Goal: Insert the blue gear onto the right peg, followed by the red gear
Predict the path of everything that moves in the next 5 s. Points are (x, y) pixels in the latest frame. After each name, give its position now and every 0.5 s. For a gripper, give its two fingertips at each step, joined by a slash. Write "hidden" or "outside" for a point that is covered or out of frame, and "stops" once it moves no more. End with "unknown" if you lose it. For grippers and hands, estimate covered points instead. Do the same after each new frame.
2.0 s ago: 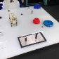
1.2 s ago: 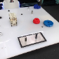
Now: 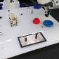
blue gear: (48, 23) (48, 23) (48, 23) (48, 23) (48, 23) (49, 23) (50, 22) (50, 22) (50, 21) (47, 22) (42, 25)
robot gripper: (48, 16)/(58, 15) (47, 22)/(58, 20) (45, 27)/(58, 24) (44, 27)/(57, 24) (43, 26)/(56, 24) (43, 25)/(55, 23) (45, 24)/(55, 22) (46, 23)/(55, 21) (45, 22)/(55, 20) (41, 24)/(52, 21) (36, 27)/(48, 24)

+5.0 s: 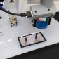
blue gear: (42, 25) (41, 30) (38, 33) (37, 34) (37, 34) (37, 34) (37, 35) (37, 37) (37, 38) stops
robot gripper: (36, 27)/(48, 24) (34, 32)/(47, 30) (31, 35)/(44, 33) (31, 36)/(44, 33) (31, 36)/(44, 33) (31, 36)/(44, 33) (31, 38)/(43, 35) (31, 39)/(44, 36) (30, 38)/(46, 35) (31, 31)/(47, 28) (32, 25)/(47, 22)

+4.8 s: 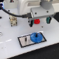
red gear: (37, 21) (37, 21) (37, 21) (37, 21) (37, 21) (38, 20) (40, 17) (41, 17) (42, 21) (42, 25) (41, 28)
robot gripper: (32, 27)/(48, 23) (32, 22)/(46, 19) (33, 22)/(46, 19) (31, 24)/(44, 21) (33, 23)/(42, 22) (36, 22)/(42, 21) (37, 20)/(44, 18) (37, 19)/(45, 17) (38, 24)/(46, 22) (38, 28)/(46, 26) (37, 32)/(45, 29)

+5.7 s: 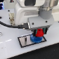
red gear: (40, 33) (39, 31) (39, 32) (39, 33) (39, 32) (39, 32) (39, 32) (38, 33) stops
robot gripper: (36, 36)/(44, 34) (35, 35)/(44, 33) (35, 35)/(43, 33) (34, 36)/(43, 34) (34, 35)/(43, 33) (35, 35)/(44, 33) (35, 35)/(43, 33) (34, 36)/(43, 34) stops

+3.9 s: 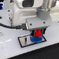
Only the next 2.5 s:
red gear: (38, 33) (38, 33) (38, 33) (38, 34) (37, 35) (37, 36)
robot gripper: (34, 36)/(42, 34) (34, 36)/(42, 34) (34, 36)/(42, 34) (33, 37)/(42, 35) (33, 38)/(42, 36) (33, 39)/(42, 37)

